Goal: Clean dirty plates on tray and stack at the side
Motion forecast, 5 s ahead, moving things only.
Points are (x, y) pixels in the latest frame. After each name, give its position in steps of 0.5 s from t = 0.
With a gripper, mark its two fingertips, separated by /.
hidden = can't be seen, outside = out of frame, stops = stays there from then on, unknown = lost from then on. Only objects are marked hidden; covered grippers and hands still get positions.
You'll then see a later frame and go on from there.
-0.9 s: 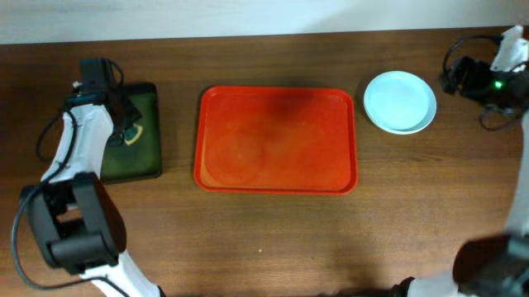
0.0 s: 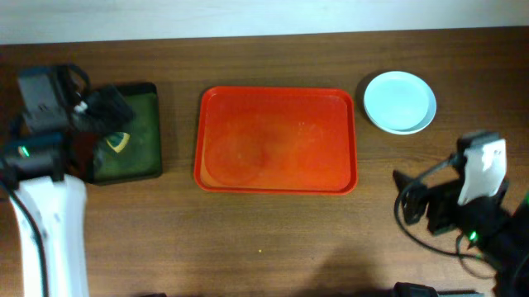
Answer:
robot's left gripper: (84, 132)/(124, 103) (120, 183)/(162, 165) (120, 183)/(162, 165) (120, 183)/(162, 166) (120, 183)/(162, 166) (120, 183)/(162, 166) (120, 183)/(162, 166) (136, 181)/(181, 177) (153, 188)/(194, 191) (138, 189)/(182, 188) (138, 188)/(184, 189)
robot's right gripper: (394, 173)/(446, 157) (380, 186)/(425, 175) (363, 196)/(405, 178) (355, 192)/(396, 179) (360, 182)/(402, 174) (364, 182)/(406, 178) stops

